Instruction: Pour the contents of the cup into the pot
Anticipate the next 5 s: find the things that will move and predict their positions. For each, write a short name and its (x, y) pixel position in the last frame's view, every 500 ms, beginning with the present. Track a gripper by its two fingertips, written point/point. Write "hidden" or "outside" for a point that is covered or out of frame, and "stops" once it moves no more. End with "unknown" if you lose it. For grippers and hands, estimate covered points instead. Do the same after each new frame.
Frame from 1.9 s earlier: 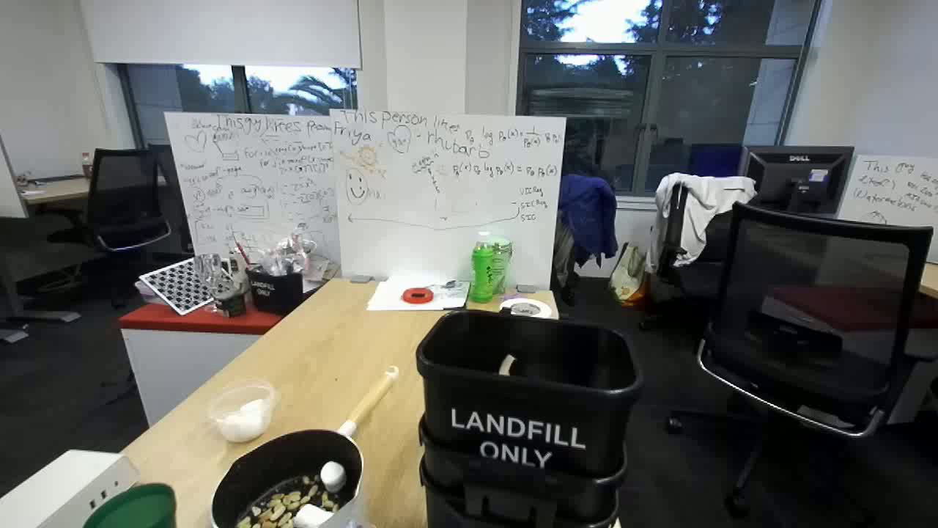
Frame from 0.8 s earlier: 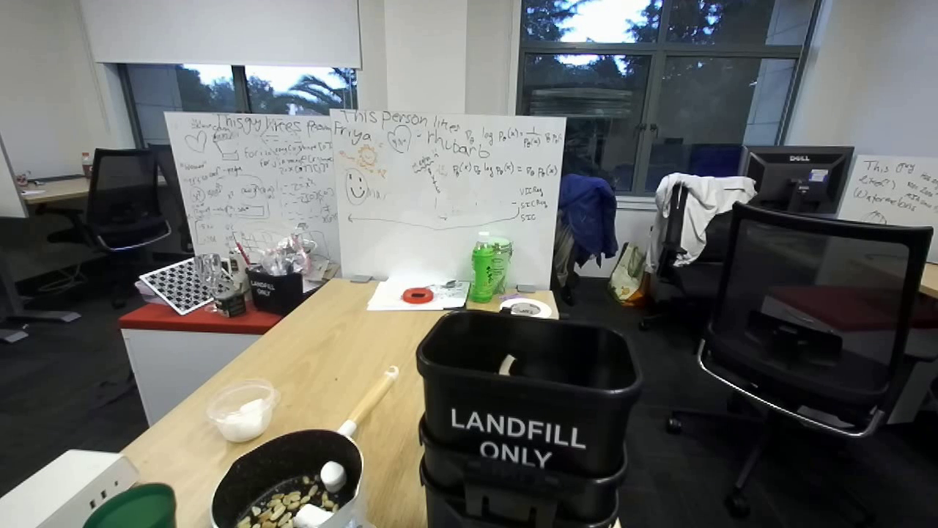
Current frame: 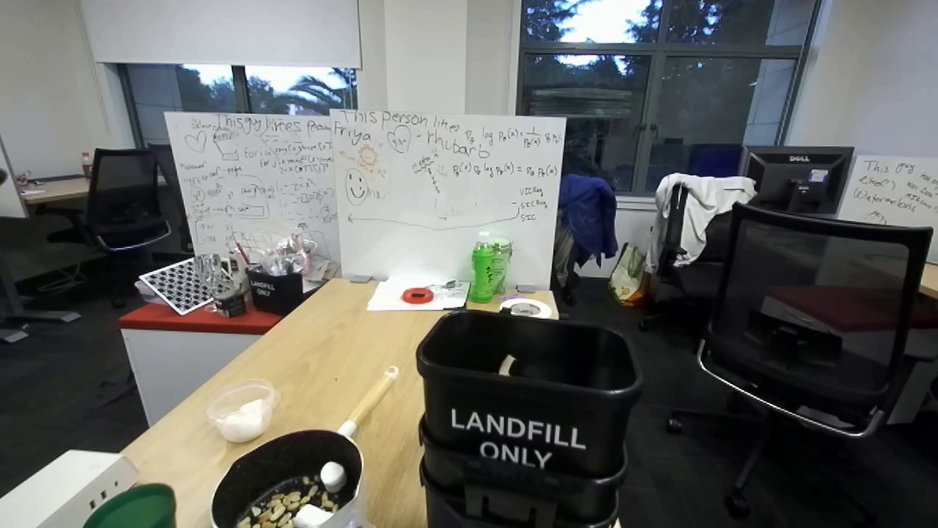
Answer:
gripper: outside outside outside outside outside outside (62, 468)/outside (65, 467)/outside (80, 489)/(7, 484) (106, 515)/(20, 520) (127, 511)/(43, 518)

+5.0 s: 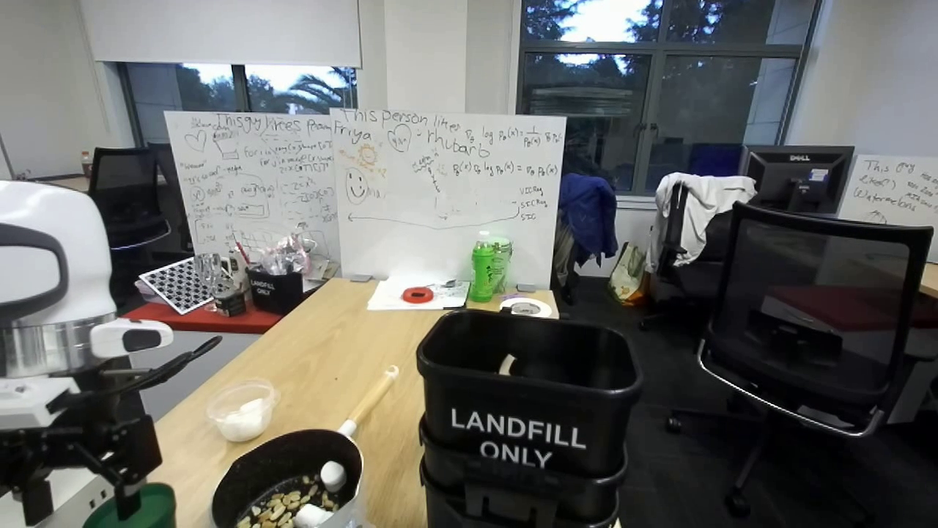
green plastic cup: (132, 519) (132, 519) (132, 518) (133, 513) (146, 454) (158, 417) (166, 410) (184, 398) (227, 387) (225, 396) (217, 393)
gripper: (127, 511)/(43, 518) (133, 519)/(64, 526) (114, 527)/outside (106, 524)/(101, 525) (126, 450)/(121, 450) (143, 393)/(139, 391) (151, 390)/(147, 388) (162, 385)/(158, 383) (218, 372)/(215, 370) (208, 375)/(206, 372) (198, 367)/(196, 363)

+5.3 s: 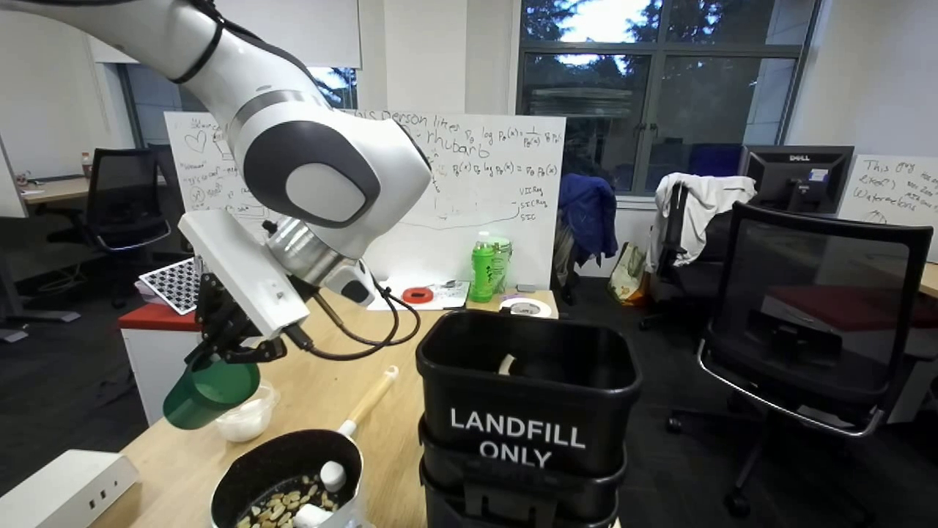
green plastic cup: (211, 392) (162, 440) (148, 447) (141, 439) (136, 430) (147, 415) (168, 398) (178, 395) (181, 395) (167, 391) (141, 391)
gripper: (200, 371)/(197, 367) (155, 414)/(152, 410) (136, 421)/(133, 417) (134, 410)/(132, 406) (136, 400)/(134, 396) (150, 388)/(149, 383) (175, 372)/(174, 367) (184, 369)/(183, 365) (190, 371)/(189, 366) (177, 367)/(177, 363) (153, 361)/(153, 356)

